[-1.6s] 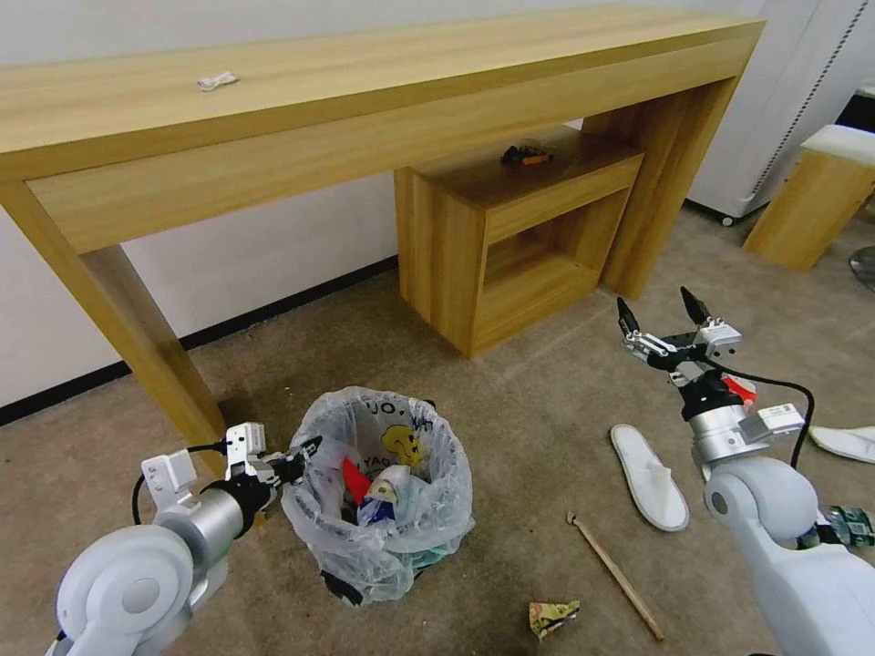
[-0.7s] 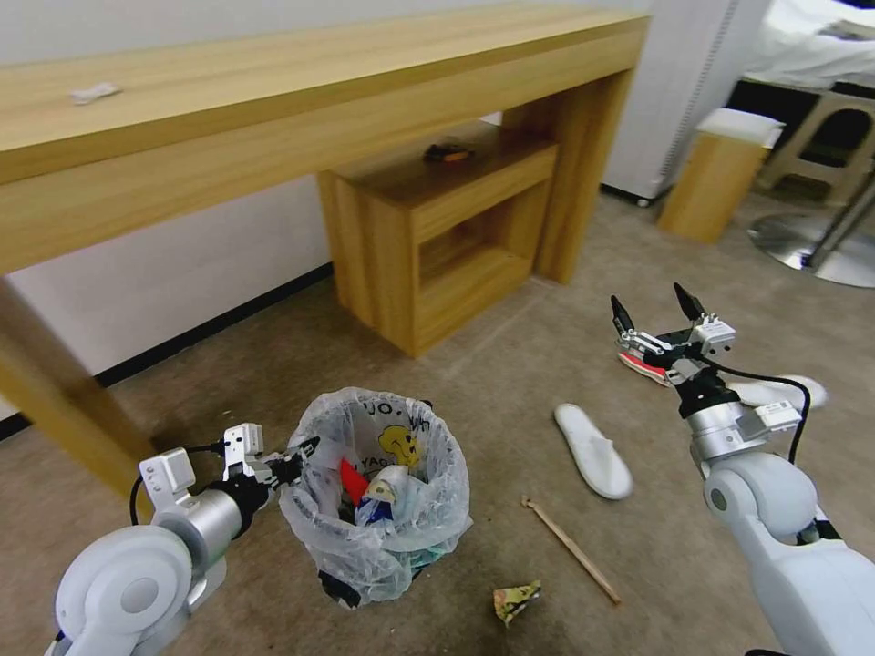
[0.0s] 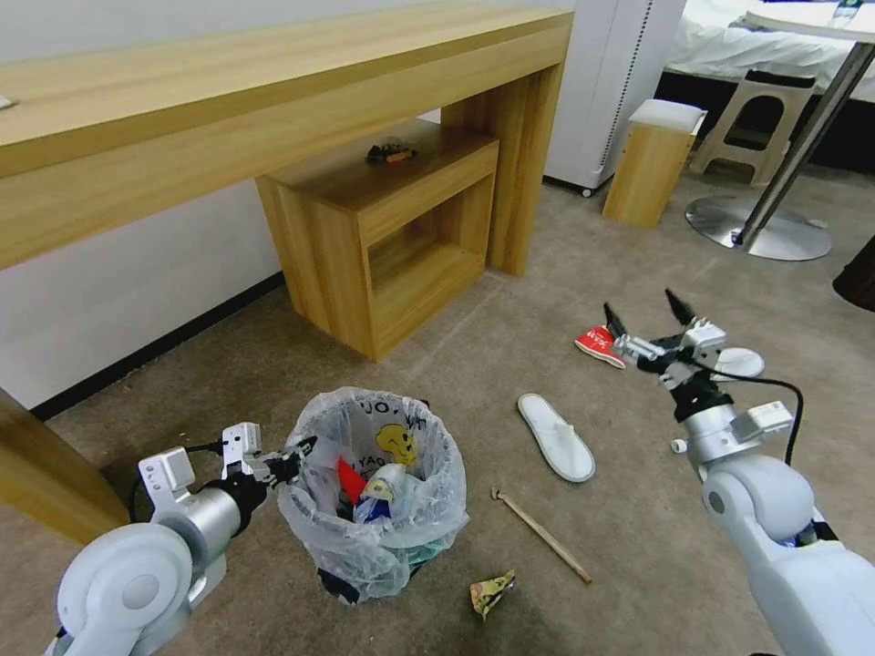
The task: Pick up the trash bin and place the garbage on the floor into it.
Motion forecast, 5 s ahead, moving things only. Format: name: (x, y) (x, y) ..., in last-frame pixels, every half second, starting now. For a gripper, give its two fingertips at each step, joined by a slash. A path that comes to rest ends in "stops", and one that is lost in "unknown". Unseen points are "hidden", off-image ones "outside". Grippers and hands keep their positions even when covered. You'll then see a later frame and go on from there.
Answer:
trash bin with plastic liner: (373, 491) (358, 483) (346, 476) (348, 475) (354, 477) stops
robot's left gripper: (313, 442)/(314, 442) (295, 437)/(296, 436) (284, 433)/(285, 432) (290, 432)/(291, 432) stops
robot's right gripper: (666, 295)/(605, 309) (586, 366)/(540, 396) (534, 437)/(515, 486) (524, 482)/(522, 538) (514, 512)/(521, 569) (505, 533)/(515, 593) (496, 552)/(505, 613) (496, 564)/(504, 625) (496, 573)/(504, 625) (498, 580)/(504, 621) (501, 579)/(507, 619)

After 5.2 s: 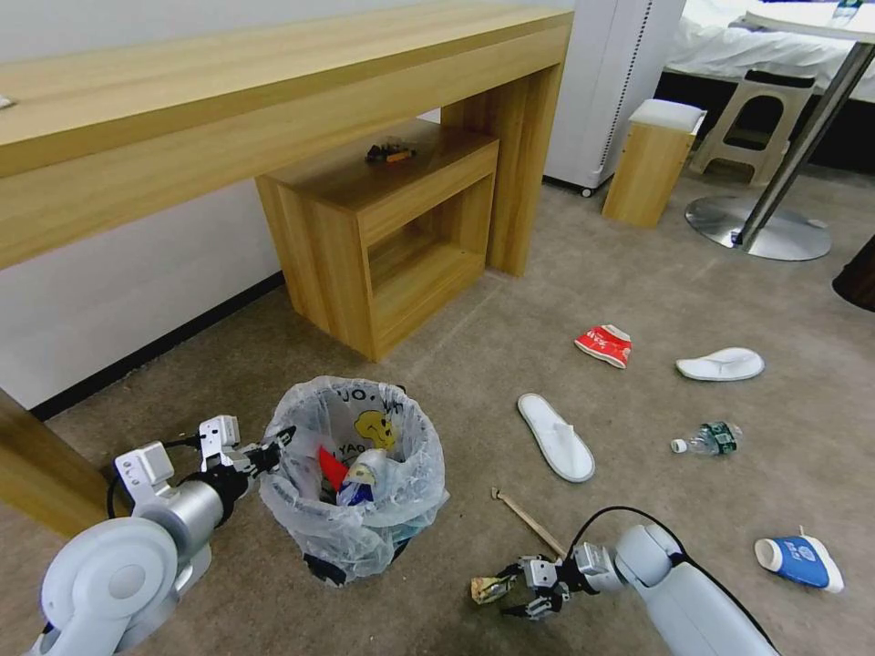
trash bin with plastic liner: (354, 477) (354, 477) (356, 477) (357, 480) (366, 487) stops
crumpled yellow wrapper: (489, 589) (493, 586) (498, 559) (502, 481) (496, 380) (468, 335) (426, 367) (384, 399) (387, 429) (387, 476) (385, 503)
robot's left gripper: (292, 432)/(294, 432) (292, 432)/(294, 432) (293, 433)/(295, 432) (297, 435)/(298, 434) (306, 440)/(308, 439) (313, 442)/(315, 441) stops
robot's right gripper: (501, 578)/(506, 614) (509, 587)/(510, 592) (515, 574)/(515, 574) (515, 481)/(515, 482) (504, 394)/(504, 394) (472, 356)/(472, 357) (422, 377)/(422, 377) (397, 419)/(397, 419) (401, 448)/(401, 448) (407, 427)/(403, 458) (417, 403)/(406, 474)

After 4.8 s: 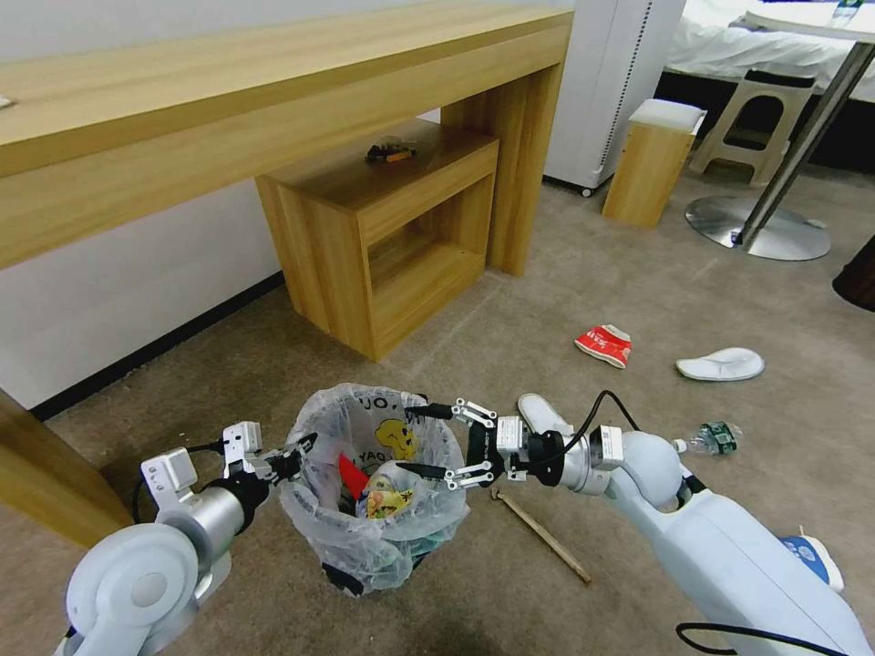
robot's right gripper: (412, 411)/(404, 468) (434, 371)/(416, 446) (530, 312)/(485, 356) (595, 353)/(543, 382) (571, 432)/(526, 460) (557, 472)/(519, 504) (558, 497)/(522, 530) (563, 513)/(527, 546) (571, 518)/(535, 548) (573, 513)/(538, 543) (564, 521)/(542, 541)

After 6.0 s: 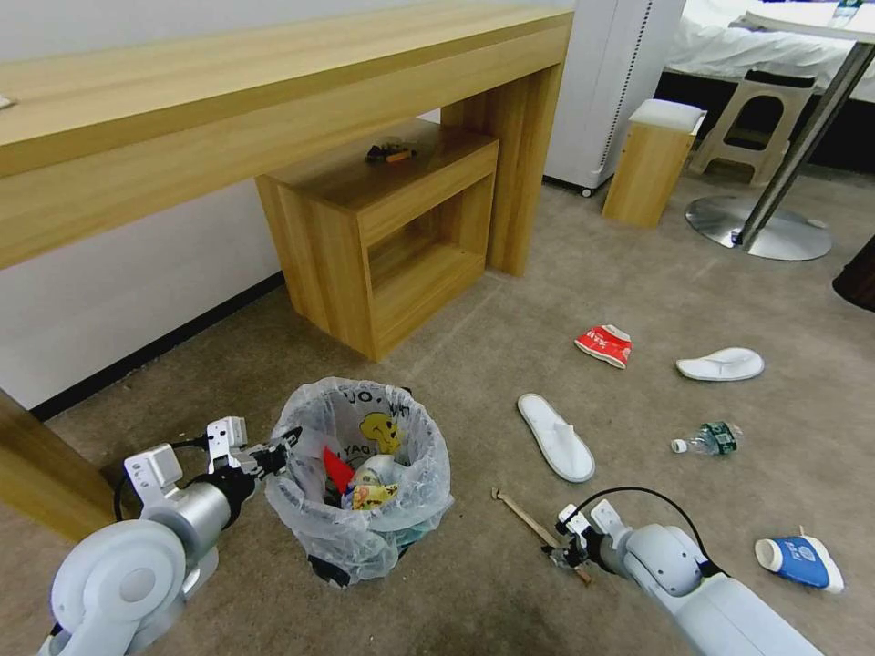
trash bin with plastic liner: (358, 478) (358, 478) (360, 478) (360, 478) (360, 478) (361, 481) (366, 487) (371, 493) (380, 501) (393, 507) (396, 501)
crumpled yellow wrapper: (372, 497) (372, 497) (373, 497) (373, 496) (373, 496) (375, 499) (380, 506) (384, 512) (393, 522) (404, 527) (408, 520)
long brown stick: (543, 534) (543, 534) (543, 534) (543, 534) (544, 533) (539, 506) (519, 442) (499, 379) (475, 333) (445, 318) (419, 319)
robot's left gripper: (298, 433)/(300, 433) (298, 432)/(299, 432) (299, 432)/(300, 432) (299, 432)/(300, 432) (299, 432)/(300, 432) (299, 432)/(301, 431) (299, 433)/(300, 433) (309, 440)/(310, 440) (323, 452)/(325, 451) (335, 455)/(337, 455) (339, 450)/(341, 450)
robot's right gripper: (565, 530)/(544, 550) (563, 536)/(543, 555) (565, 541)/(550, 556) (565, 542)/(551, 556) (559, 549)/(559, 549) (560, 544)/(560, 544) (551, 475)/(550, 475) (514, 389)/(514, 389) (479, 360)/(479, 360) (449, 359)/(449, 359) (424, 365)/(424, 365)

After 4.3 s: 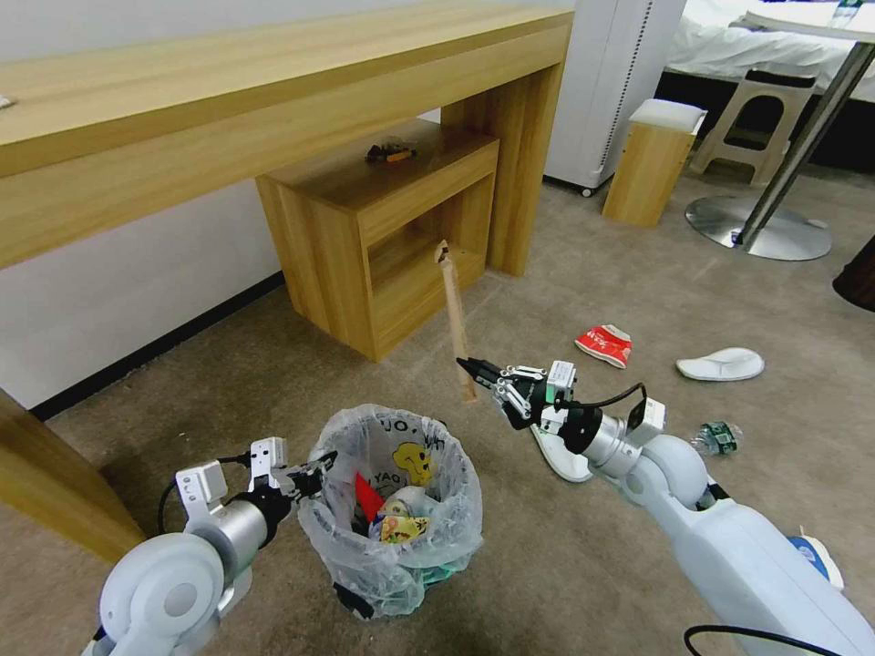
trash bin with plastic liner: (391, 508) (395, 504) (396, 497) (394, 493) (394, 493) (392, 493) (389, 491) (382, 484) (372, 474) (362, 464) (359, 463)
crumpled yellow wrapper: (402, 529) (407, 523) (408, 516) (406, 511) (403, 512) (396, 514) (394, 513) (386, 507) (377, 497) (367, 487) (364, 486)
long brown stick: (457, 321) (427, 313) (412, 336) (403, 369) (405, 446) (398, 448) (394, 447) (386, 441) (375, 432) (364, 423) (362, 422)
robot's left gripper: (334, 457)/(336, 456) (339, 452)/(340, 452) (340, 446)/(341, 446) (337, 444)/(338, 443) (336, 443)/(338, 443) (335, 443)/(337, 443) (332, 443)/(333, 443) (326, 440)/(327, 439) (319, 436)/(321, 436) (299, 420)/(300, 419) (295, 418)/(297, 418)
robot's right gripper: (458, 363)/(458, 363) (429, 360)/(429, 360) (412, 387)/(412, 387) (411, 406)/(411, 406) (416, 394)/(409, 417) (434, 367)/(416, 426) (509, 293)/(472, 331) (615, 281)/(563, 290) (676, 296)/(617, 301) (752, 320)/(679, 318) (755, 336)/(683, 331)

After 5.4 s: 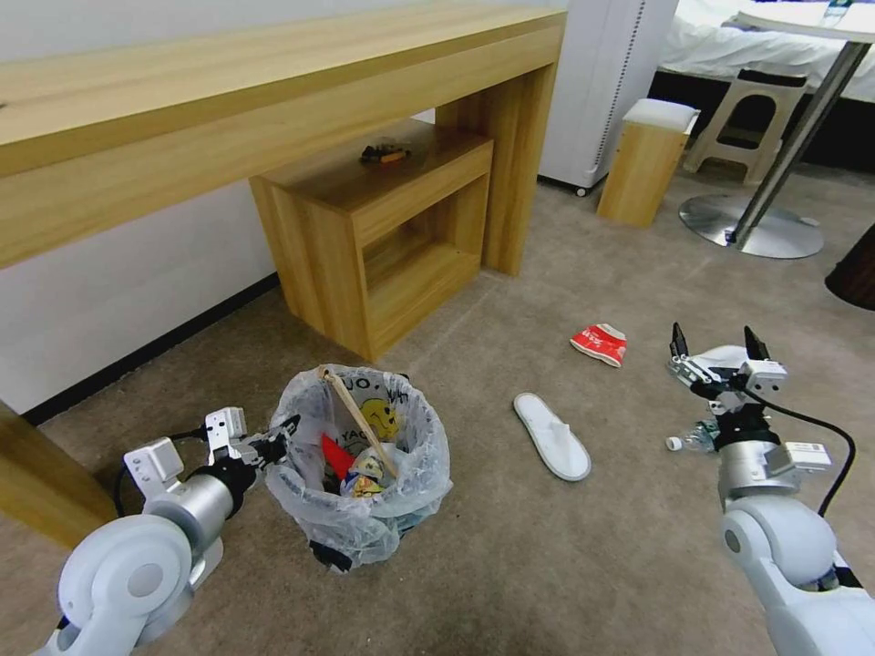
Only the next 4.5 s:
long brown stick: (361, 422) (361, 424) (361, 424) (361, 424) (361, 423) (360, 423) (358, 421) (355, 418) (352, 416) (344, 414)

